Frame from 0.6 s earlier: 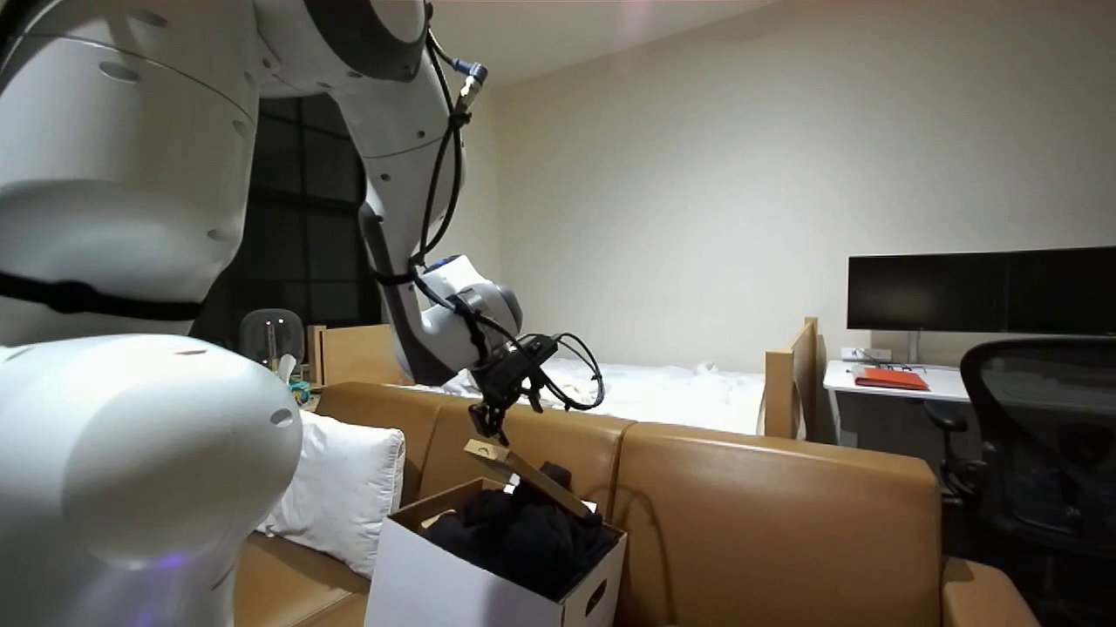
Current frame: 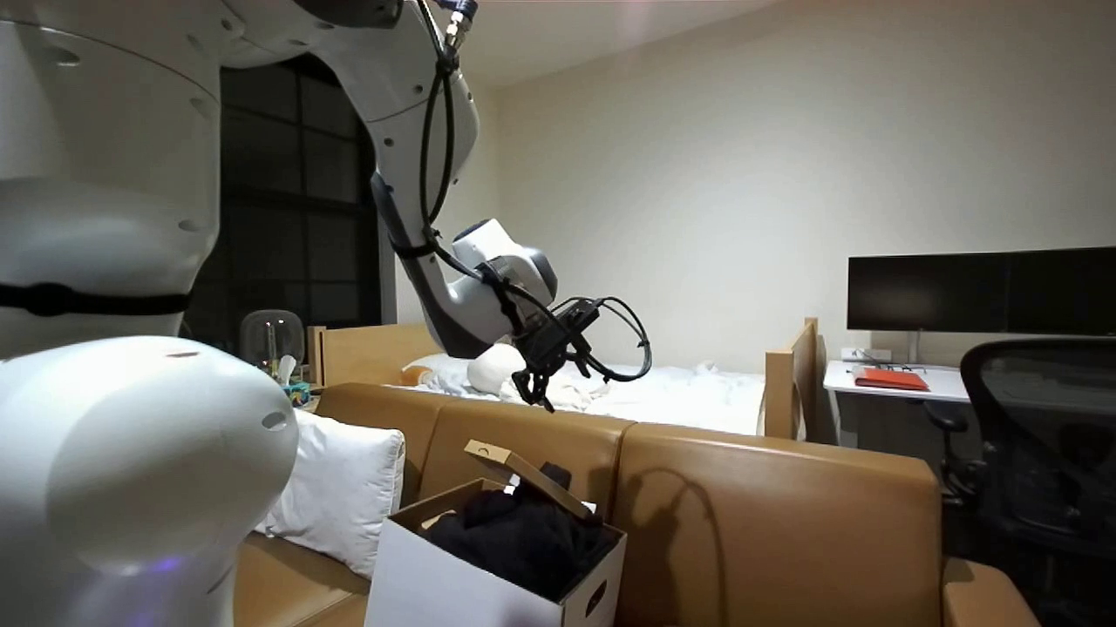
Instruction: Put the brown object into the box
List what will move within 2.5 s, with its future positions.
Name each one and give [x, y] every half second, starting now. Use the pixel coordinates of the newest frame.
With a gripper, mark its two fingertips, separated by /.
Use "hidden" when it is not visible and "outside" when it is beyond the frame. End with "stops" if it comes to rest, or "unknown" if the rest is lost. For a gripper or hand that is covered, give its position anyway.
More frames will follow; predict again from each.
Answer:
gripper: [585, 378]/[552, 409] [661, 403]/[616, 429] [690, 474]/[631, 479] [733, 488]/[672, 468] [836, 516]/[753, 497] [863, 480]/[780, 476]

